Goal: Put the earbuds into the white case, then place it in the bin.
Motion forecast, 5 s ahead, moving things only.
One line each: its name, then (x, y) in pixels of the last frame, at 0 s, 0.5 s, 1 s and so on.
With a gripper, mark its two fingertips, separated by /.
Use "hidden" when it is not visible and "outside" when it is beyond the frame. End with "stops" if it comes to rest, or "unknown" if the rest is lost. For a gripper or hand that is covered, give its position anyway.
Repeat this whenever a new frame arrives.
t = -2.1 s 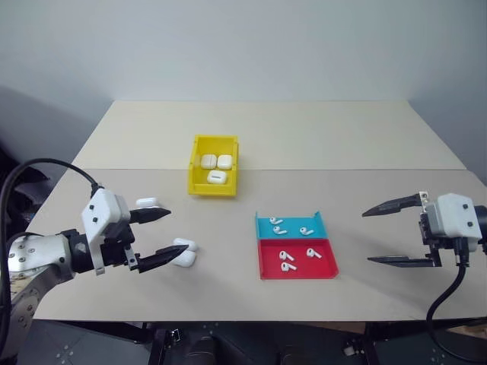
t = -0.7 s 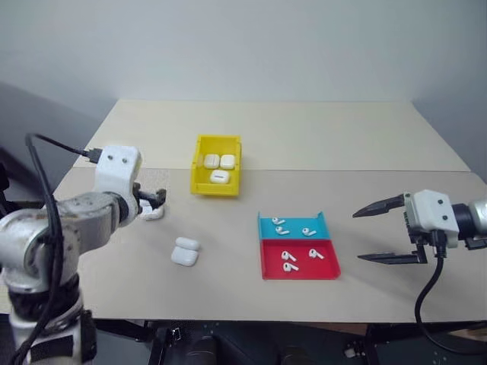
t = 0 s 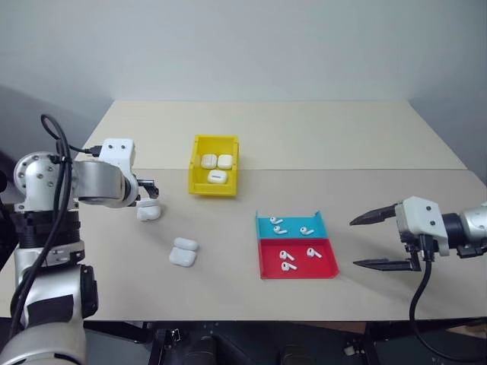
white earbud case: (149, 209) (149, 209) (149, 209) (149, 209) (149, 209) (164, 192) stops
left gripper: (120, 193)/(155, 194) (124, 205)/(157, 205) (129, 211)/(161, 211) (133, 214)/(164, 215) (135, 214)/(164, 215) (142, 208)/(161, 212) (140, 183)/(159, 188) (141, 207)/(165, 217) (139, 237)/(170, 254) (141, 249)/(176, 270) (152, 243)/(185, 258)
right gripper: (349, 224)/(352, 262) (348, 226)/(352, 265) (350, 225)/(352, 264) (351, 224)/(352, 263) (351, 225)/(352, 263) (351, 224)/(351, 263) (351, 224)/(351, 262) (350, 225)/(350, 263) (348, 227)/(349, 264) (344, 229)/(343, 266) (342, 234)/(338, 271)

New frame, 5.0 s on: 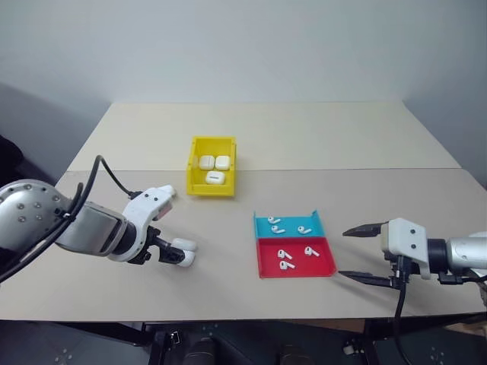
white earbud case: (183, 252) (183, 252) (183, 252) (182, 251) (180, 248) (188, 232) (212, 195) (219, 211) (222, 232) (225, 242) (226, 243)
left gripper: (152, 243)/(185, 258) (161, 245)/(193, 257) (165, 249)/(196, 259) (166, 253)/(194, 262) (166, 252)/(190, 258) (175, 233)/(198, 243) (201, 189)/(225, 207) (209, 202)/(234, 224) (214, 220)/(237, 246) (217, 229)/(240, 257) (219, 230)/(241, 258)
right gripper: (342, 234)/(338, 271) (342, 234)/(336, 270) (342, 232)/(336, 269) (342, 231)/(336, 268) (341, 232)/(335, 268) (338, 230)/(335, 267) (336, 224)/(338, 262) (316, 233)/(319, 268) (297, 244)/(299, 274) (287, 252)/(289, 275) (286, 256)/(287, 274)

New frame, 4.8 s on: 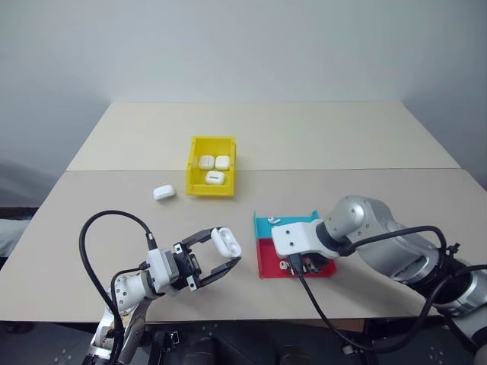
white earbud case: (226, 243) (227, 243) (228, 243) (229, 244) (228, 245) (229, 245) (239, 236) (252, 232) (255, 233) stops
white earbud: (288, 266) (288, 266) (288, 266) (288, 266) (288, 266) (288, 266) (288, 200) (285, 182) (270, 198) (258, 213) (259, 223)
left gripper: (218, 230)/(241, 258) (219, 230)/(241, 258) (221, 231)/(243, 259) (221, 232)/(243, 259) (221, 233)/(242, 259) (221, 233)/(243, 259) (230, 223)/(254, 254) (243, 216)/(269, 253) (246, 217)/(272, 257) (248, 217)/(274, 259) (249, 219)/(275, 261)
right gripper: (286, 255)/(288, 274) (285, 258)/(287, 274) (284, 259)/(285, 273) (282, 262)/(285, 272) (283, 263)/(285, 271) (283, 263)/(285, 271) (283, 194)/(282, 207) (279, 174)/(279, 192) (263, 190)/(264, 208) (251, 204)/(253, 221) (254, 200)/(260, 238)

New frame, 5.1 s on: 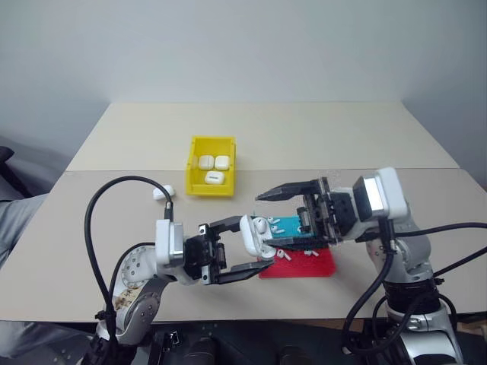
white earbud case: (257, 236) (238, 235) (224, 254) (224, 255) (226, 251) (225, 250) (225, 249) (226, 249) (227, 248) (234, 241) (253, 224)
white earbud: (259, 225) (239, 225) (224, 244) (223, 245) (224, 241) (224, 240) (224, 240) (225, 240) (226, 239) (234, 232) (253, 214)
white earbud: (279, 230) (279, 230) (279, 230) (279, 230) (279, 230) (279, 230) (279, 230) (278, 230) (276, 229) (280, 212) (291, 175)
left gripper: (249, 219)/(275, 262) (231, 220)/(253, 254) (217, 239)/(238, 270) (216, 241)/(238, 270) (218, 238)/(240, 266) (217, 237)/(239, 265) (217, 237)/(239, 264) (218, 236)/(240, 264) (219, 235)/(241, 264) (226, 228)/(249, 257) (244, 210)/(269, 242)
right gripper: (255, 198)/(263, 242) (272, 195)/(274, 227) (282, 200)/(286, 223) (273, 208)/(279, 229) (271, 219)/(277, 233) (271, 222)/(277, 234) (272, 223)/(277, 234) (272, 225)/(276, 234) (272, 224)/(275, 233) (274, 207)/(276, 217) (283, 169)/(285, 183)

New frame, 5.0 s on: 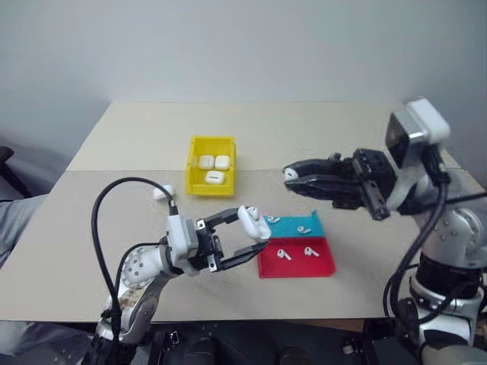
white earbud case: (253, 224) (260, 221) (263, 219) (261, 218) (262, 219) (262, 220) (276, 224) (279, 225) (269, 216) (267, 213) (273, 215)
white earbud: (253, 214) (260, 210) (262, 209) (261, 208) (261, 209) (262, 210) (277, 216) hidden (269, 208) (266, 204) hidden
white earbud: (291, 175) (278, 198) (272, 211) (269, 217) (269, 221) (269, 224) (284, 230) (287, 232) (275, 223) (275, 219) (282, 222)
left gripper: (244, 210)/(269, 242) (251, 207)/(276, 241) (254, 206)/(279, 240) (253, 205)/(278, 239) (253, 206)/(277, 239) (253, 207)/(277, 240) (269, 211)/(288, 243) (271, 210)/(293, 243) (260, 204)/(280, 235) (258, 200)/(279, 231) (263, 202)/(285, 234)
right gripper: (283, 169)/(285, 183) (272, 192)/(272, 206) (266, 204)/(266, 218) (265, 211)/(264, 224) (273, 203)/(272, 216) (283, 193)/(283, 207) (271, 195)/(271, 198) (255, 221)/(256, 224) (266, 214)/(267, 217) (261, 202)/(262, 205) (247, 207)/(248, 210)

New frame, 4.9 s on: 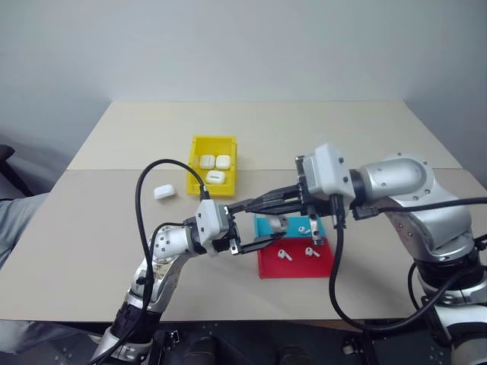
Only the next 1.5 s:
white earbud case: (274, 215) (270, 216) (243, 185) (216, 154)
left gripper: (263, 202)/(286, 233) (262, 202)/(281, 235) (234, 173)/(255, 190) (207, 144)/(230, 144)
right gripper: (244, 208)/(245, 211) (258, 204)/(259, 207) (271, 192)/(272, 194) (285, 179)/(285, 182)

